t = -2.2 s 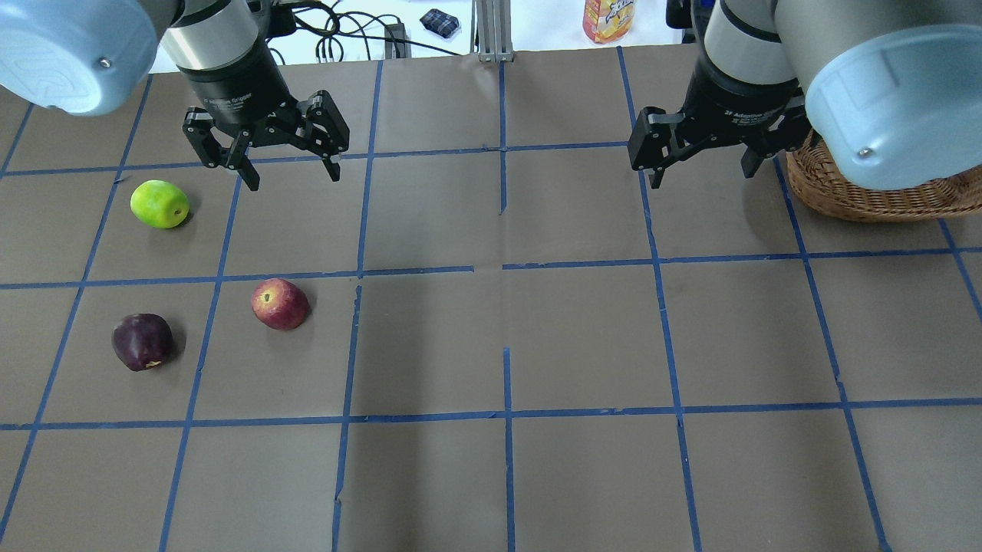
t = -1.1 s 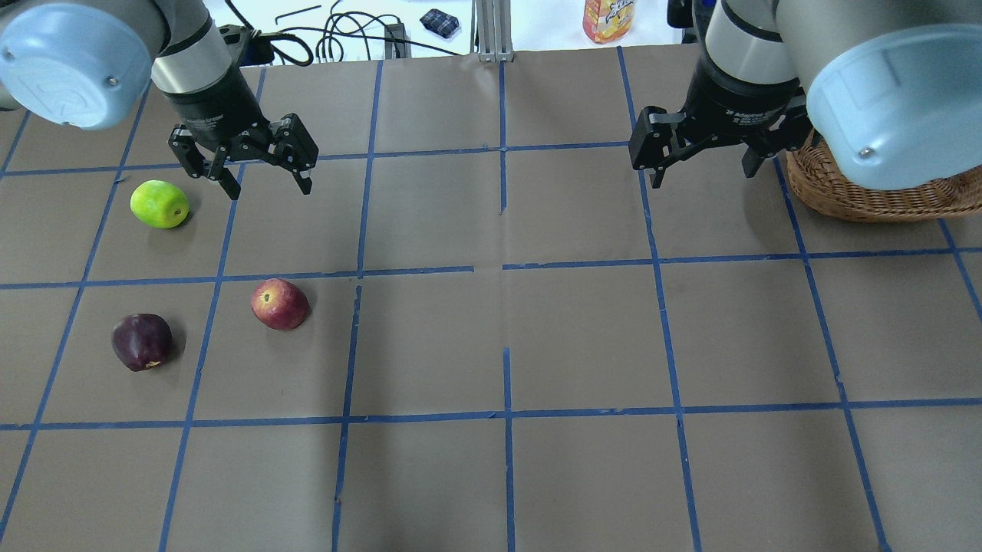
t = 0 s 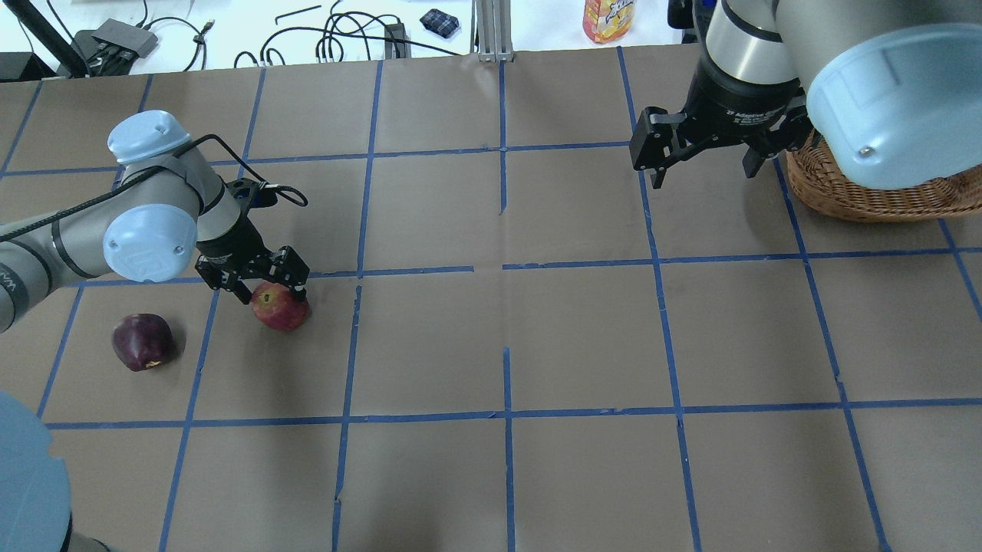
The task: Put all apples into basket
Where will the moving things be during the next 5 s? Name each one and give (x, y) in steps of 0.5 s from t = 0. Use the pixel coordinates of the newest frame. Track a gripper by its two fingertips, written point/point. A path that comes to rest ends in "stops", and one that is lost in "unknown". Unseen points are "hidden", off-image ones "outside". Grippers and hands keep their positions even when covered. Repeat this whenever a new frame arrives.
red apple: (279, 304) (279, 300) (359, 286) (487, 287) (514, 296) (517, 291) stops
robot's left gripper: (252, 300)/(302, 297) (253, 310)/(295, 309) (335, 291)/(379, 289) (474, 297)/(520, 294) (487, 295)/(538, 294) (456, 269)/(514, 264) (256, 259)/(316, 261) (83, 313)/(140, 316) (95, 341)/(145, 336) (133, 338)/(178, 332) (129, 328)/(168, 324)
robot's right gripper: (657, 181)/(742, 172) (658, 181)/(743, 172) (658, 181)/(743, 171) (658, 181)/(743, 172) (658, 181)/(743, 171) (658, 181)/(743, 171) (657, 180)/(742, 171) (620, 193)/(703, 187) (548, 201)/(619, 200) (495, 242)/(556, 234) (488, 273)/(545, 262)

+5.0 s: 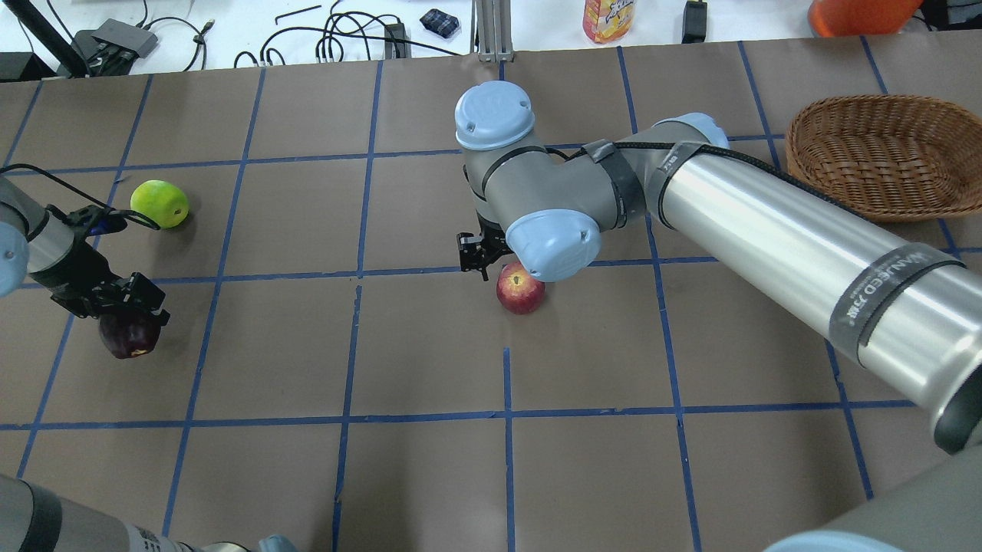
red apple: (520, 287) (523, 284) (531, 279) (657, 238) (784, 196) (857, 168) (837, 161) (822, 155) stops
dark purple apple: (130, 330) (206, 288) (302, 264) (387, 278) (471, 292) (517, 293) (521, 294) (521, 296) (517, 299) stops
robot's left gripper: (129, 323)/(169, 319) (213, 261)/(258, 257) (286, 263)/(333, 256) (365, 264)/(413, 255) (469, 283)/(516, 277) (490, 291)/(543, 284) (424, 230)/(480, 227) (243, 167)/(298, 179) (150, 164)/(190, 189) (118, 165)/(152, 194) (126, 186)/(157, 212)
robot's right gripper: (488, 276)/(544, 265) (491, 298)/(545, 287) (504, 285)/(549, 276) (601, 218)/(652, 215) (766, 181)/(818, 176) (834, 174)/(882, 167) (835, 161)/(886, 151) (830, 158)/(884, 147) (705, 152)/(765, 145) (560, 208)/(620, 204) (507, 273)/(562, 266)

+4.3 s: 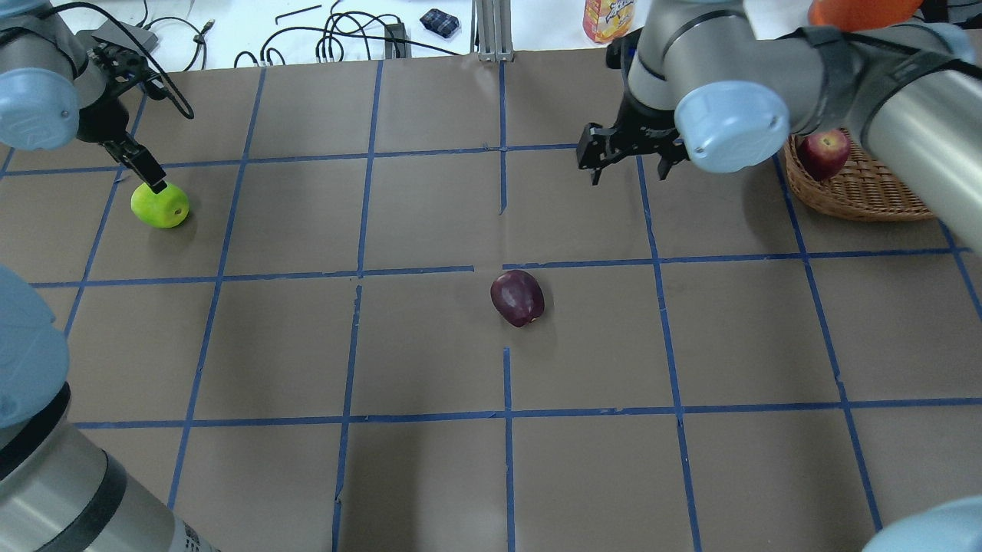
dark purple apple: (517, 299) (516, 301) (514, 302) (503, 309) (499, 317) (523, 292) (568, 252) (735, 178) (877, 129) (879, 148) (890, 137)
green apple: (160, 204) (160, 204) (159, 204) (157, 204) (184, 211) (254, 228) (341, 245) (466, 263) (529, 289) stops
robot's left gripper: (123, 161)/(159, 190) (121, 181)/(153, 207) (140, 194)/(171, 217) (152, 203)/(178, 217) (173, 211)/(203, 220) (222, 240)/(256, 242) (329, 253)/(368, 248) (466, 273)/(508, 264) (509, 292)/(551, 284) (457, 234)/(511, 222) (323, 207)/(379, 209)
robot's right gripper: (592, 183)/(653, 179) (518, 260)/(574, 254) (493, 286)/(546, 280) (474, 299)/(528, 294) (468, 310)/(521, 304) (475, 312)/(519, 306) (533, 247)/(580, 243) (718, 171)/(765, 166) (851, 119)/(895, 112) (860, 126)/(907, 120) (838, 128)/(889, 122)

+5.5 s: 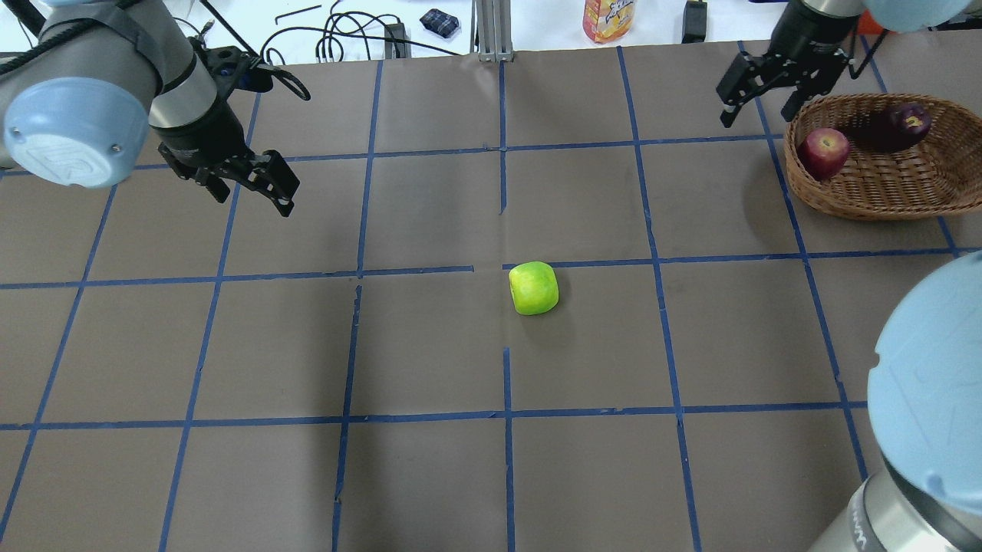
green apple: (534, 287) (535, 287) (537, 288) (539, 288) (539, 290) (573, 255) (702, 178) (851, 148) (882, 156) (879, 166) (876, 167)
robot's left gripper: (231, 199)/(290, 211) (211, 174)/(279, 184) (213, 162)/(284, 172) (200, 171)/(273, 180) (204, 172)/(277, 181) (205, 171)/(278, 179) (204, 169)/(277, 177) (200, 169)/(274, 178) (204, 169)/(278, 177) stops
robot's right gripper: (727, 123)/(783, 118) (578, 151)/(641, 152) (518, 227)/(577, 225) (508, 278)/(563, 275) (510, 288)/(564, 285) (536, 256)/(579, 254) (698, 159)/(746, 159) (849, 141)/(893, 132) (882, 138)/(926, 125) (878, 143)/(933, 127) (825, 133)/(886, 116)

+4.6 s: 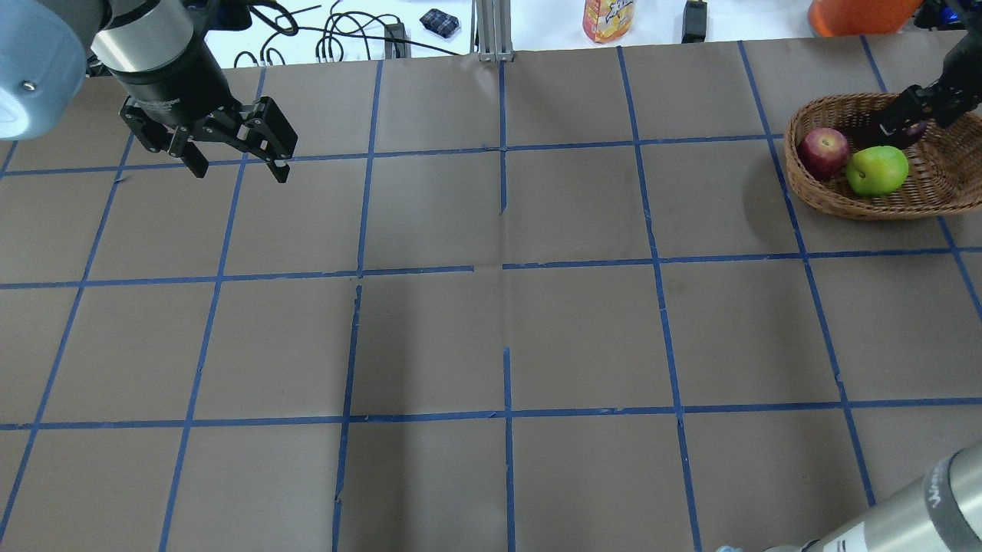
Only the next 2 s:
robot's right gripper: (879, 140)/(935, 124) (792, 133)/(859, 119) (633, 166)/(714, 157) (609, 173)/(696, 165) (649, 135)/(739, 128)

